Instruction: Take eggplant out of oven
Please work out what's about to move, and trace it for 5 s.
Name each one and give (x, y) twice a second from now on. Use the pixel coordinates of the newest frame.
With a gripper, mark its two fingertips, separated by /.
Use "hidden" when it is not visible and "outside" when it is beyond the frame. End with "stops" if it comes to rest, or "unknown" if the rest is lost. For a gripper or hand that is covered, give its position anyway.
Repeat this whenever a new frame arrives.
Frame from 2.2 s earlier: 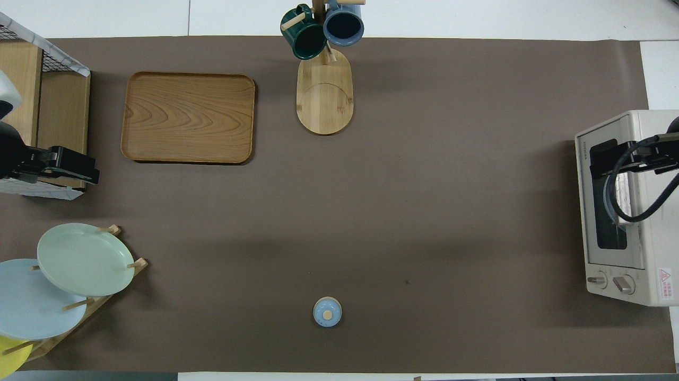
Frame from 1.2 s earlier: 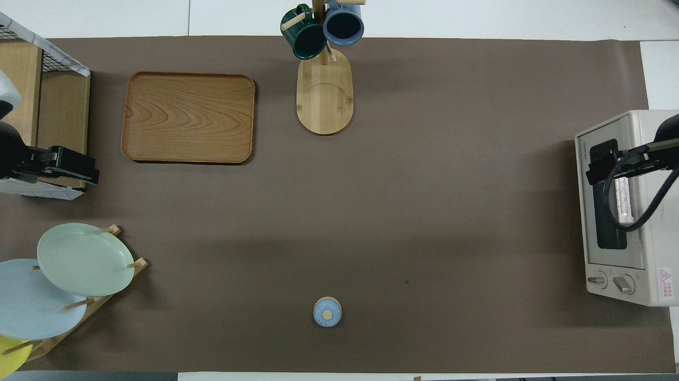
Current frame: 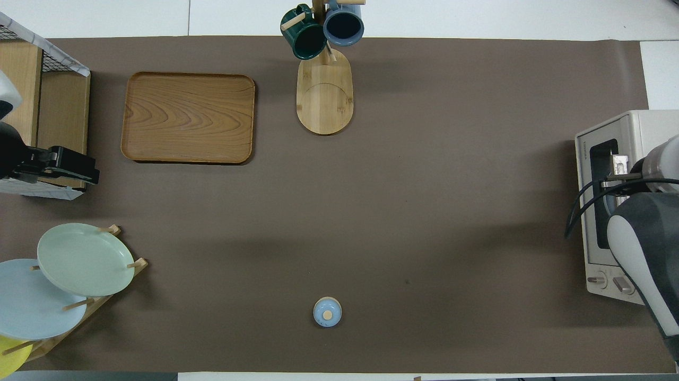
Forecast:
toaster oven door: (611, 193) (611, 193) (594, 193) (567, 196) (557, 198) (552, 199) stops
robot's right gripper: (621, 191)/(620, 191) (622, 193)/(621, 193) (593, 194)/(592, 194) (543, 197)/(542, 197) (512, 200)/(512, 200) (509, 200)/(509, 200) (541, 185)/(527, 184) (563, 190)/(549, 189) (570, 200)/(556, 199) (561, 198)/(560, 198) (491, 196)/(490, 197)

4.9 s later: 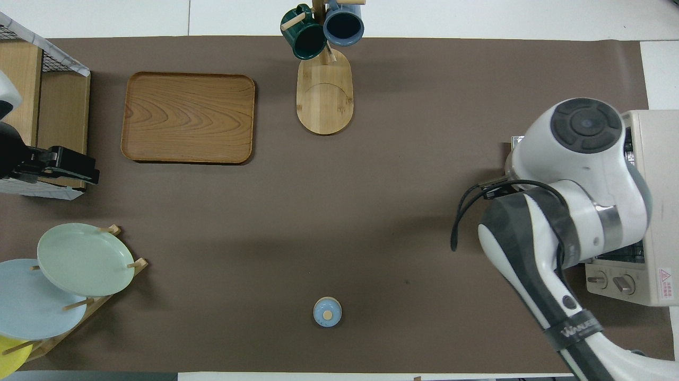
light blue plate: hidden (428, 210) (383, 215) (329, 220) (320, 217) stops
dark purple eggplant: hidden (433, 203) (390, 210) (338, 219) (329, 216) (316, 211) (312, 215) stops
robot's left gripper: (92, 175)/(34, 175) (92, 175)/(34, 175) (92, 175)/(34, 175) (92, 175)/(34, 175) (92, 175)/(34, 175) (92, 175)/(34, 175) (111, 174)/(54, 171) (212, 182)/(163, 171) (295, 194)/(256, 180) (321, 226)/(286, 210) (324, 235)/(291, 218)
robot's right gripper: (508, 194)/(506, 195) (411, 215)/(410, 215) (313, 230)/(312, 230) (290, 224)/(289, 224) (281, 220)/(279, 220) (297, 207)/(287, 208) (412, 165)/(412, 165) (487, 184)/(487, 184) (503, 200)/(502, 200) (509, 202)/(509, 202) (510, 201)/(510, 201)

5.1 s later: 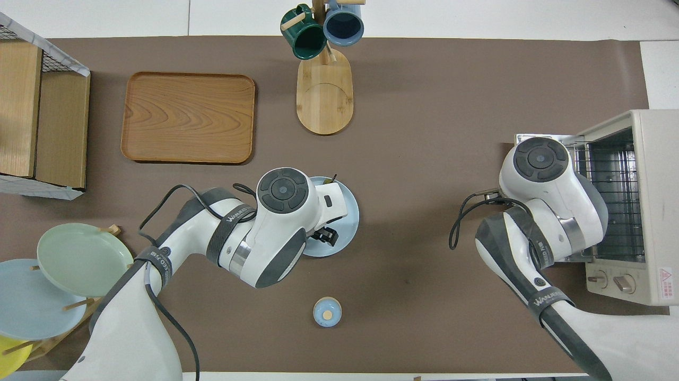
toaster oven door: (553, 198) (574, 194) (603, 193) (611, 193) stops
dark purple eggplant: (312, 215) (310, 209) (277, 180) (195, 130) (179, 115) (182, 107) stops
robot's left gripper: (324, 235)/(291, 219) (317, 230)/(303, 224) (291, 193)/(274, 189) (200, 148)/(184, 149) (188, 124)/(173, 126) (192, 118)/(177, 120) (199, 116)/(167, 120) (182, 98)/(142, 103) (128, 108)/(78, 112) (108, 156)/(52, 158) (109, 180)/(53, 181)
robot's right gripper: (512, 200)/(512, 200) (554, 191)/(554, 191) (618, 188)/(617, 188) (645, 181)/(644, 181) (642, 171)/(619, 174) (654, 165)/(595, 176) (660, 167)/(600, 177) (673, 170)/(611, 178) stops

